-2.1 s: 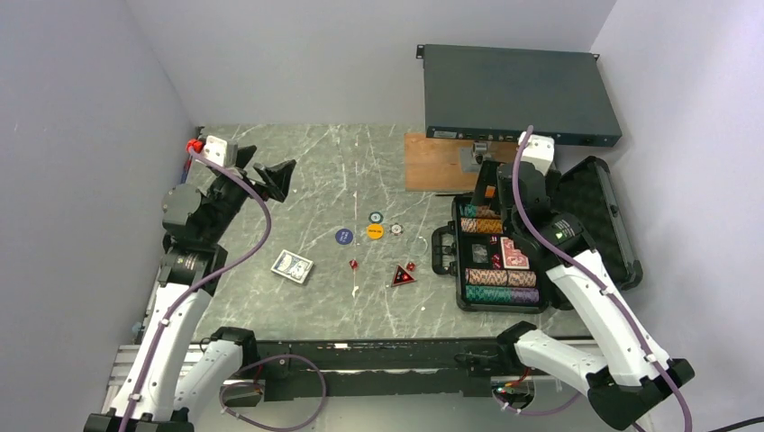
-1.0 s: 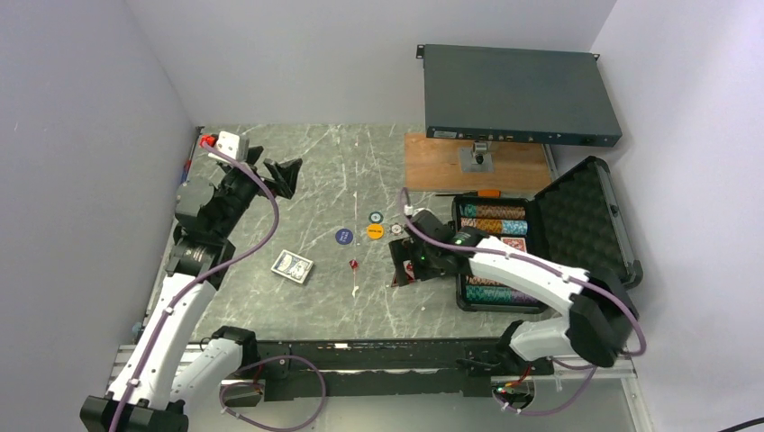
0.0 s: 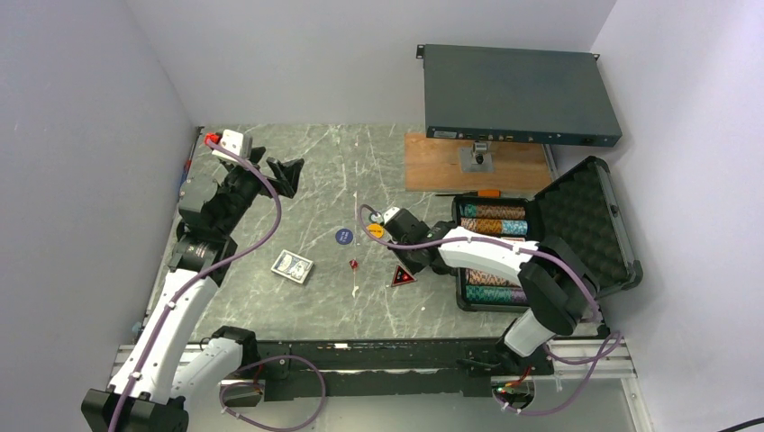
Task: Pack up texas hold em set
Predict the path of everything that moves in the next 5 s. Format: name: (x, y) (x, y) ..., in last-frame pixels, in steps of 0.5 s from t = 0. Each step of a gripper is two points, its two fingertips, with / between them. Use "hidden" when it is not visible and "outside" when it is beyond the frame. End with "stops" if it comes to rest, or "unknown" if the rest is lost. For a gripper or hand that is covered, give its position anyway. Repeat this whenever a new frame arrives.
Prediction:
robot's right gripper: (411, 265)/(417, 260) (405, 266)/(412, 260) (405, 267)/(411, 262) (404, 267)/(410, 261) (404, 266)/(411, 260) (404, 266)/(410, 261) (405, 267)/(408, 264) (410, 265)/(420, 258) (418, 258)/(433, 252) (415, 263)/(425, 258) (417, 265)/(424, 261)

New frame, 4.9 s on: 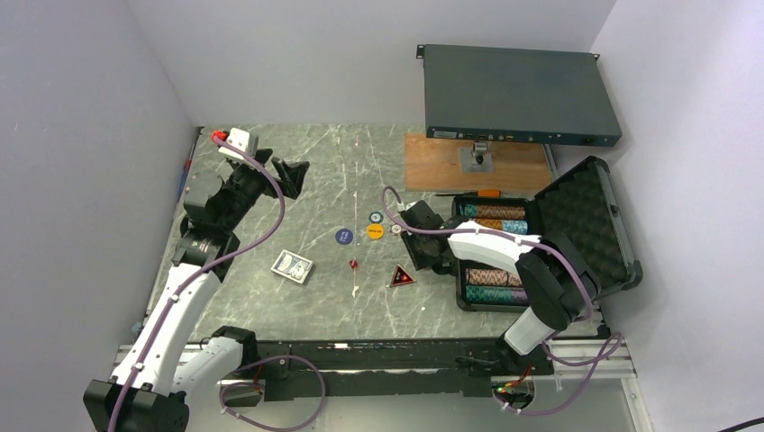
robot's right gripper: (417, 264)/(424, 261) (426, 254)/(427, 253) (501, 238)/(503, 239) (498, 247)/(499, 248) (495, 247)/(496, 247) (491, 244)/(499, 245) (491, 241)/(499, 243) (504, 249)/(504, 249) (498, 251)/(498, 251) stops

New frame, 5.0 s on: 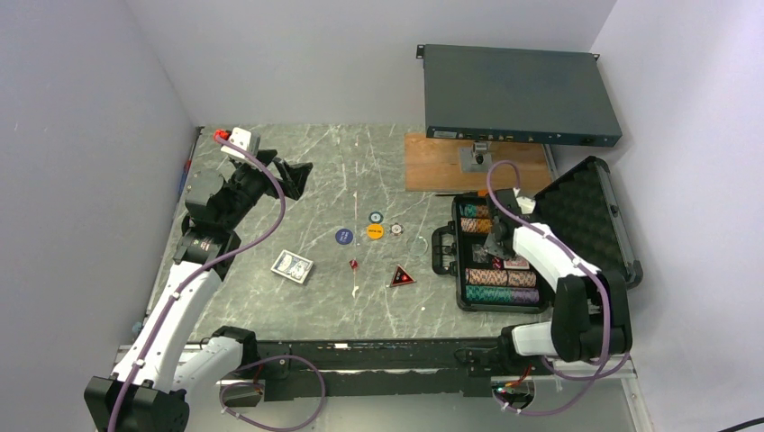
robot's left gripper: (277, 151)/(311, 163) (277, 151)/(310, 162) (272, 150)/(306, 160) (262, 148)/(297, 157) stops
robot's right gripper: (497, 253)/(499, 254) (402, 244)/(429, 238) (340, 260)/(358, 249) (346, 265)/(355, 259) (348, 267)/(355, 262) (349, 265)/(356, 260) (350, 265)/(355, 261) (382, 251)/(383, 250) (500, 240)/(501, 240) (501, 248)/(502, 248) (496, 250)/(497, 250)

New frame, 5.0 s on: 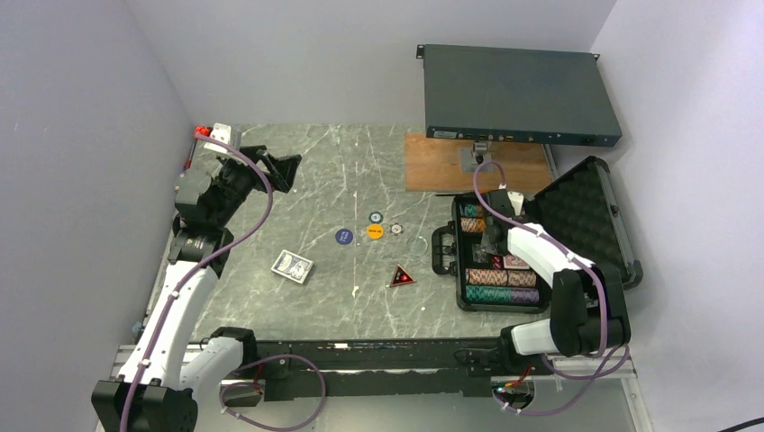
blue and white card deck: (292, 266) (292, 266) (292, 266) (292, 266) (292, 266) (292, 266) (292, 266) (292, 266) (291, 266) hidden (480, 251)
robot's left gripper: (266, 146)/(299, 155) (266, 146)/(299, 155) (266, 146)/(299, 155) (266, 146)/(299, 155) (247, 145)/(284, 150) (194, 156)/(234, 146) (192, 155)/(228, 144) (193, 154)/(229, 143) (194, 153)/(228, 142) (196, 152)/(230, 142) (201, 149)/(234, 140)
robot's right gripper: (496, 249)/(497, 250) (495, 250)/(498, 250) (493, 250)/(502, 252) (467, 236)/(485, 237) (345, 257)/(370, 242) (280, 267)/(297, 240) (280, 276)/(295, 249) (278, 286)/(295, 259) (286, 275)/(299, 257) (377, 234)/(398, 225) (463, 236)/(487, 239)

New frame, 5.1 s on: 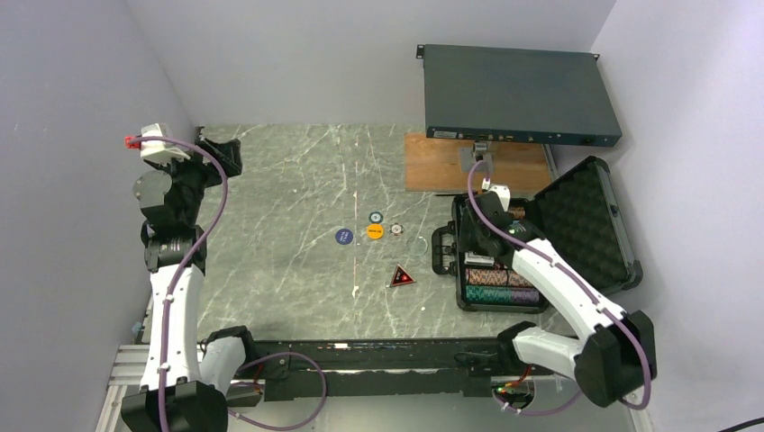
robot's left gripper: (202, 149)/(236, 140) (205, 149)/(238, 140) (206, 149)/(240, 141) (207, 150)/(240, 141) (208, 149)/(240, 141) (209, 149)/(241, 141) (218, 152)/(249, 143) (256, 153)/(290, 156) stops
robot's right gripper: (467, 243)/(491, 246) (471, 251)/(495, 253) (467, 248)/(490, 249) (466, 247)/(489, 247) (465, 239)/(494, 242) (473, 245)/(483, 247) (463, 237)/(485, 242) (404, 254)/(432, 243) (394, 271)/(421, 258) (394, 271)/(425, 277) (387, 273)/(417, 283)

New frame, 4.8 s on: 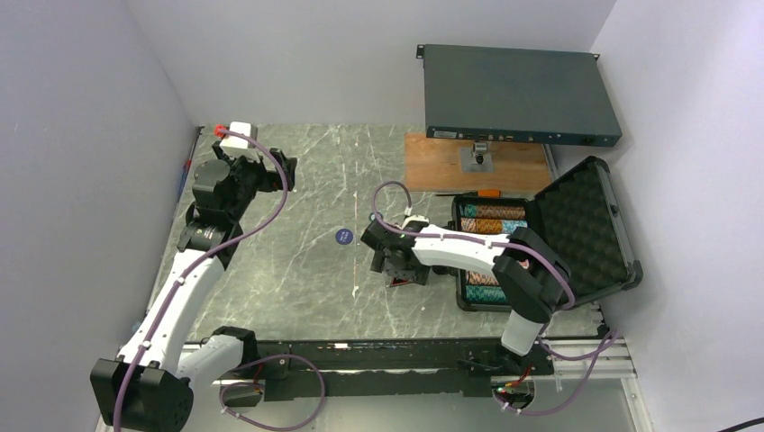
red and black triangular marker: (401, 277) (401, 277) (401, 277) (401, 277) (401, 276) hidden hidden (479, 256) stops
robot's right gripper: (384, 269)/(415, 278) (389, 274)/(419, 282) (390, 273)/(418, 281) (392, 272)/(414, 277) (394, 270)/(414, 273) (415, 243)/(436, 247) (491, 237)/(512, 244) (475, 251)/(496, 252) (465, 247)/(496, 246) (437, 226)/(471, 227) (471, 231)/(484, 237)

